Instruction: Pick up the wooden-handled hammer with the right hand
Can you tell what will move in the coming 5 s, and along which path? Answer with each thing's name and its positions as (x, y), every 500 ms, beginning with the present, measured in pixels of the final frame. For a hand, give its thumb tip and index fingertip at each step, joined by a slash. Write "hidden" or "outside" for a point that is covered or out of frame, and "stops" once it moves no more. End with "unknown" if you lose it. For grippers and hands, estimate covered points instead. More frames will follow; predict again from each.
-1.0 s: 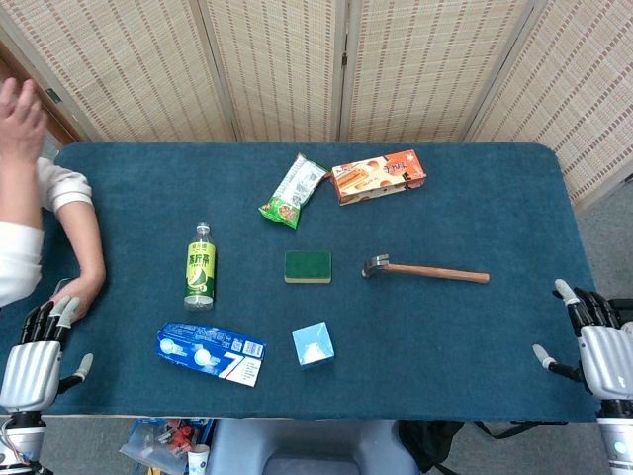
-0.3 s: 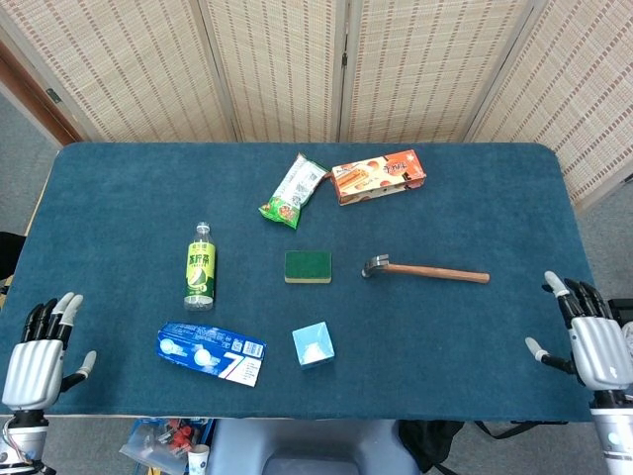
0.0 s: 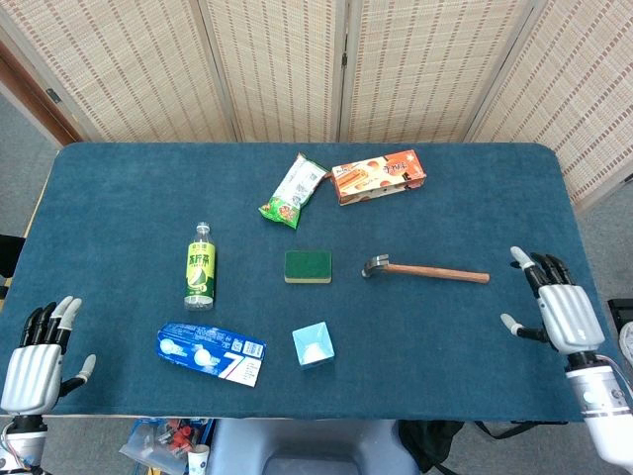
wooden-handled hammer: (422, 270) (422, 270) (422, 270) (422, 270) (422, 270) (422, 270) (422, 270) (424, 270) (426, 265) (442, 258) (424, 251)
left robot hand: (93, 356)/(79, 299) (85, 364)/(70, 308) (82, 366)/(66, 309) (79, 367)/(62, 311) (76, 368)/(58, 313) (73, 370)/(55, 313) (72, 371)/(52, 314) stops
right robot hand: (502, 316)/(513, 248) (453, 281)/(446, 246) (419, 280)/(412, 250) (406, 278)/(399, 256) (401, 275)/(394, 259) (400, 276)/(394, 260) (400, 276)/(394, 260) (400, 273)/(395, 260) (402, 268)/(397, 255) (414, 258)/(409, 244) (395, 253)/(389, 240)

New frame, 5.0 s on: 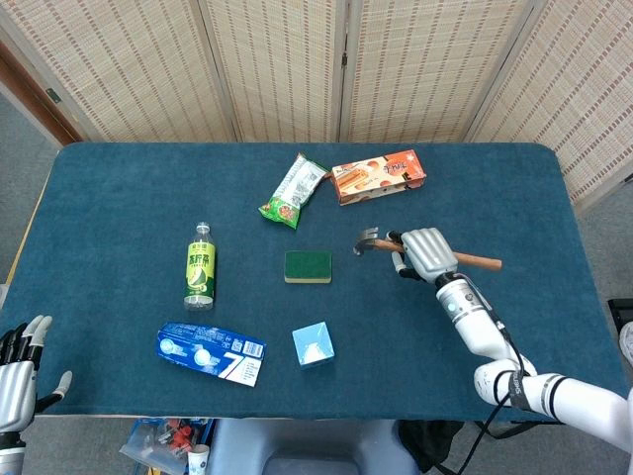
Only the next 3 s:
wooden-handled hammer: (424, 251) (393, 253) (383, 256) (384, 254) (385, 253) (419, 247) (417, 261)
right robot hand: (395, 253)/(389, 240) (361, 257)/(354, 244) (352, 260)/(346, 247) (352, 258)/(346, 244) (354, 257)/(348, 243) (388, 249)/(383, 236) (404, 252)/(401, 206)

